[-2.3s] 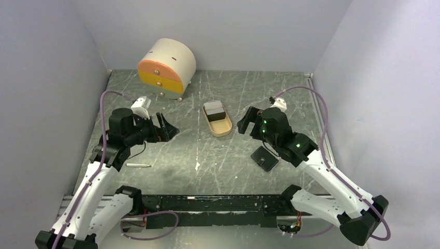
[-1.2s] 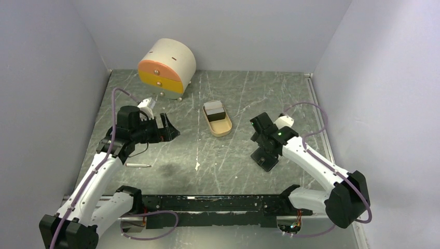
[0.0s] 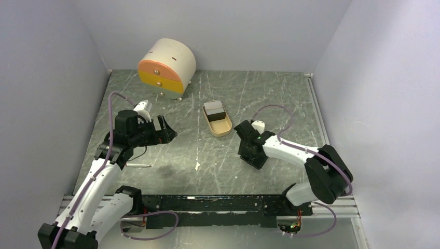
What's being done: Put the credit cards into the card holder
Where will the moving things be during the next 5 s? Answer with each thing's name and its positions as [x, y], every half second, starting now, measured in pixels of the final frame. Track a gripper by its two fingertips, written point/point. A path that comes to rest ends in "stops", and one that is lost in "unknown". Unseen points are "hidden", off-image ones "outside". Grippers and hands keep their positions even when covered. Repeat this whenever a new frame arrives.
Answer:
black card holder wallet: [254, 158] [249, 158] [245, 158] [242, 158] [232, 158] [214, 161] [209, 162] [209, 164] [206, 159] [200, 149] [195, 142]
robot's left gripper: [160, 135]/[176, 133] [160, 135]/[176, 133] [160, 136]/[176, 134] [161, 137]/[175, 134] [170, 142]/[181, 138] [172, 142]/[182, 138] [181, 147]/[190, 143] [195, 158]/[202, 158] [199, 155]/[205, 159] [201, 152]/[201, 152] [194, 140]/[194, 140]
robot's right gripper: [242, 153]/[249, 155] [242, 156]/[248, 157] [243, 157]/[249, 158] [243, 157]/[244, 157] [226, 154]/[226, 154] [208, 153]/[208, 153] [202, 148]/[202, 148] [206, 150]/[206, 150] [206, 149]/[207, 148] [206, 145]/[208, 143] [200, 136]/[220, 135]

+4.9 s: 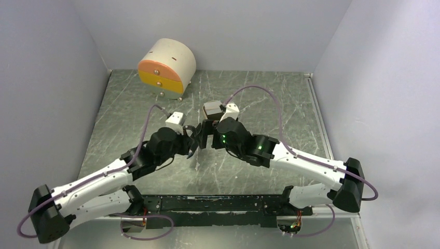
black card holder wallet: [195, 141] [199, 151] [201, 159] [190, 156] [186, 154] [184, 153] [184, 151] [184, 151] [184, 150] [186, 150] [195, 154]
robot's left gripper: [193, 140]/[194, 140] [204, 151]/[205, 152] [220, 157]/[226, 158] [208, 154]/[213, 154] [204, 157]/[210, 155] [200, 153]/[208, 151] [198, 145]/[205, 144] [186, 138]/[193, 136] [177, 138]/[183, 136] [169, 141]/[175, 138] [173, 148]/[179, 144]
robot's right gripper: [197, 136]/[217, 134] [217, 138]/[237, 141] [223, 148]/[242, 152] [208, 153]/[223, 154] [206, 154]/[219, 155] [203, 150]/[215, 153] [201, 144]/[212, 148] [192, 140]/[205, 145] [192, 143]/[204, 146] [199, 157]/[202, 157] [213, 162]/[213, 162]

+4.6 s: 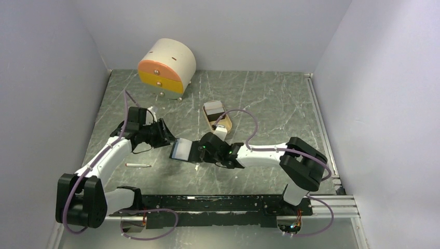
black card holder wallet: [187, 151] [197, 155] [202, 157] [203, 156] [204, 156] [204, 154] [204, 156] stops
robot's left gripper: [171, 143]/[176, 140] [175, 149]/[180, 146] [181, 157]/[187, 153] [188, 158]/[192, 154] [192, 155]/[194, 153] [193, 152]/[193, 152] [193, 155]/[193, 155] [193, 158]/[193, 158] stops
robot's right gripper: [202, 156]/[203, 156] [215, 162]/[215, 162] [218, 163]/[218, 163] [218, 163]/[218, 163] [217, 163]/[218, 163] [217, 157]/[224, 158] [203, 149]/[211, 150] [193, 150]/[199, 151] [188, 148]/[195, 150] [199, 150]/[205, 152] [205, 156]/[208, 157]

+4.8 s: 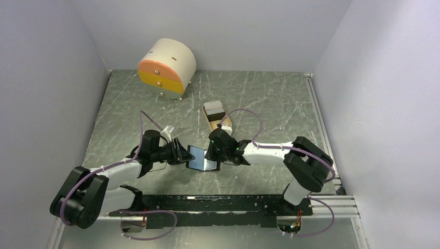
robot's right gripper: [206, 156]/[209, 157] [208, 160]/[211, 160] [209, 145]/[214, 145] [220, 119]/[227, 113] [227, 115]/[232, 104] [219, 118]/[220, 106] [216, 118]/[216, 105] [216, 120]/[215, 106] [216, 117]/[216, 105] [216, 115]/[216, 105] [216, 113]/[215, 106]

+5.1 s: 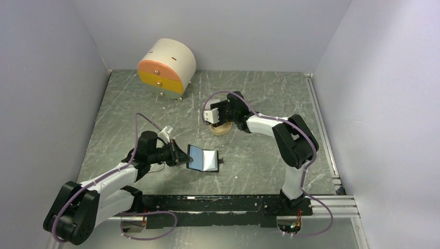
black credit card: hidden hidden hidden hidden hidden [214, 110] [210, 127] [206, 147] [204, 155] stops
robot's left gripper: [192, 159]/[192, 159] [192, 160]/[192, 160] [192, 160]/[192, 160] [193, 160]/[193, 160] [193, 160]/[193, 160] [192, 158]/[192, 158] [190, 160]/[192, 159] [185, 163]/[188, 161] stops
robot's right gripper: [216, 115]/[215, 105] [216, 120]/[214, 107] [216, 115]/[214, 106] [215, 112]/[215, 107] [216, 110]/[216, 109] [217, 106]/[217, 106] [207, 132]/[207, 132] [208, 150]/[208, 150] [206, 155]/[206, 155] stops

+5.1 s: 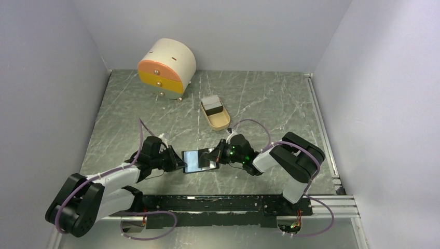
robot's left gripper: [186, 165]/[186, 165] [186, 165]/[187, 164] [187, 165]/[187, 164] [188, 164]/[188, 164] [189, 164]/[189, 164] [191, 164]/[191, 164] [191, 165]/[192, 165] [194, 163]/[194, 163] [195, 163]/[195, 163] stops
robot's right gripper: [206, 157]/[206, 157] [204, 159]/[204, 159] [202, 157]/[205, 158] [202, 159]/[205, 159] [201, 159]/[204, 160] [201, 160]/[203, 161] [202, 163]/[203, 164] stops

